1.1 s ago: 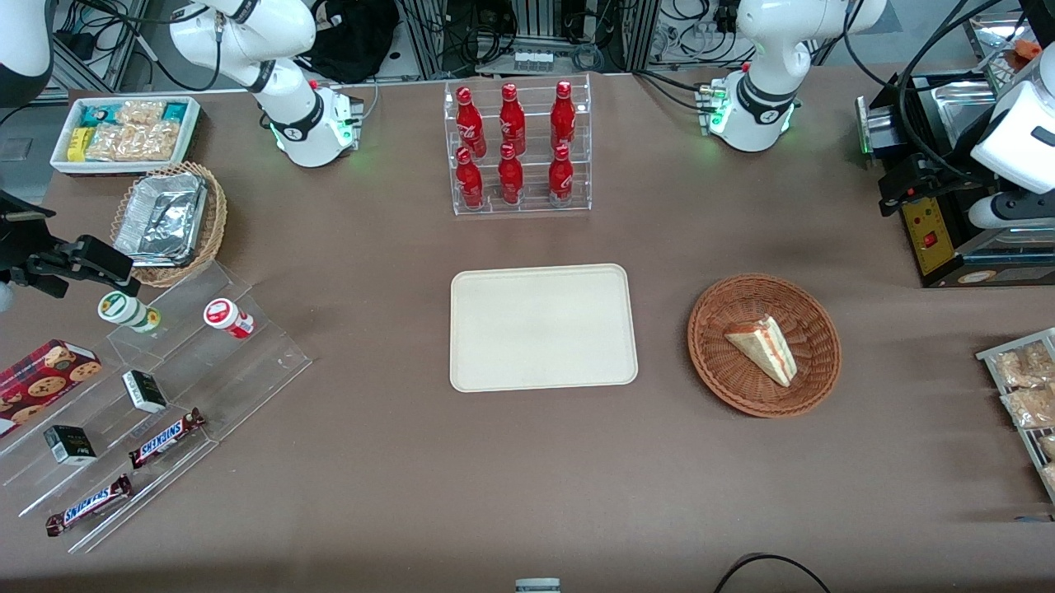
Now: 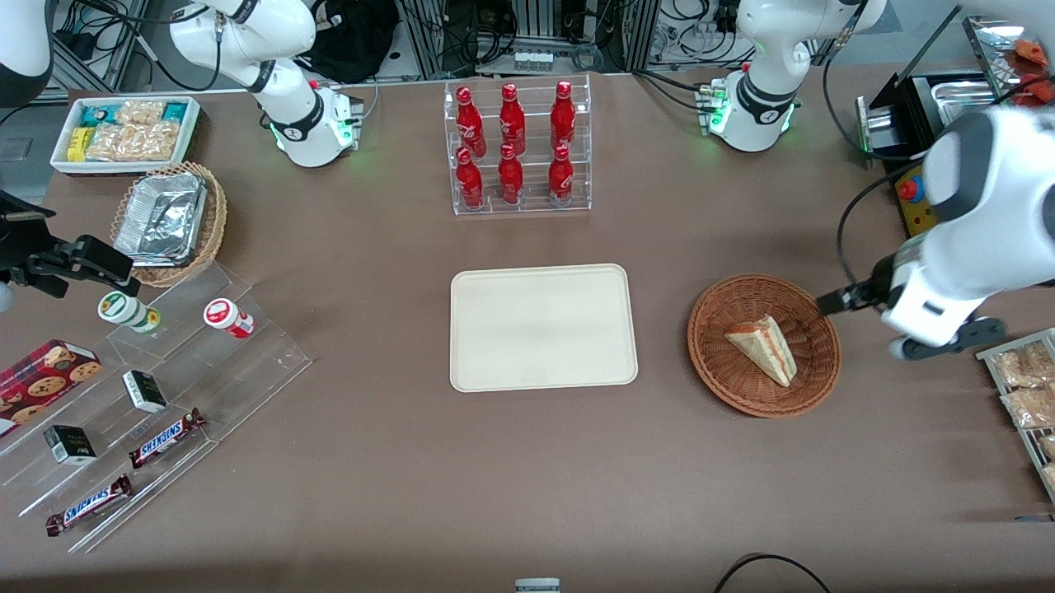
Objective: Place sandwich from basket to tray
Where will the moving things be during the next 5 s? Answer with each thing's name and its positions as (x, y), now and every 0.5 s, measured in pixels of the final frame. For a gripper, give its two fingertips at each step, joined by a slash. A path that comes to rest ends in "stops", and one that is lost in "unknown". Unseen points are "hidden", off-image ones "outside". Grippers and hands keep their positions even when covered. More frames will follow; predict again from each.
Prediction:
triangular sandwich: (763, 349) (763, 349) (763, 349) (764, 351) (769, 350) (756, 334) (668, 326) (581, 326) (541, 325) stops
gripper: (825, 307)/(880, 292) (778, 344)/(815, 315) (756, 345)/(785, 315) (750, 351)/(773, 324) (762, 346)/(770, 336) (764, 323)/(770, 317) (655, 294)/(662, 291) (572, 301)/(578, 299) (536, 309)/(542, 308) (526, 310)/(550, 307) (524, 305)/(570, 298)

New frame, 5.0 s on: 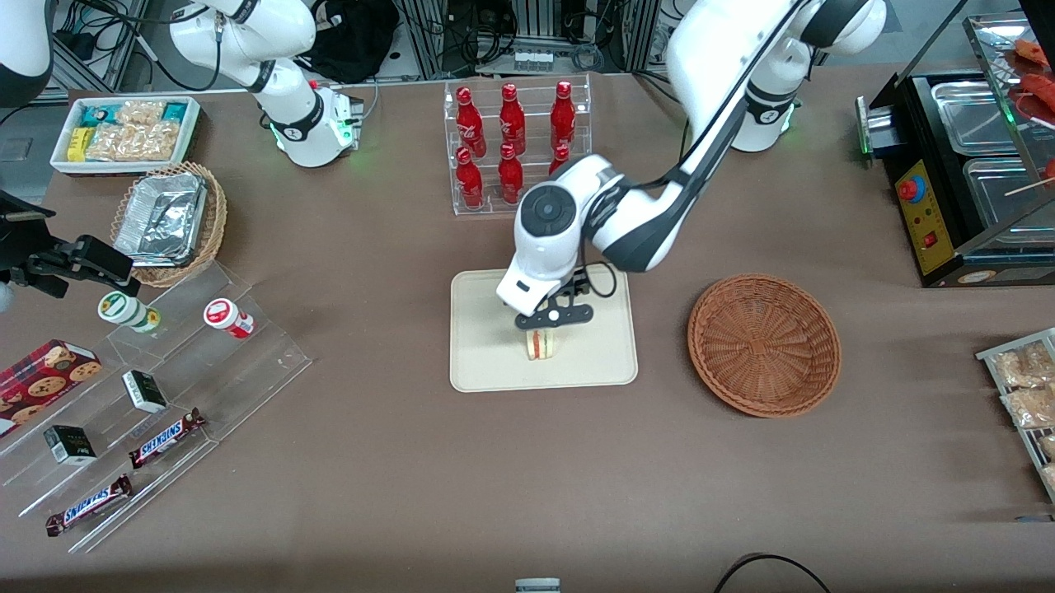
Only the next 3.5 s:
gripper: (523, 306)/(568, 298) (607, 289)/(660, 270) (730, 240)/(790, 218) (809, 191)/(875, 175) (865, 188)/(937, 178) (886, 214)/(960, 207) (896, 216)/(971, 209) (895, 215)/(969, 210)

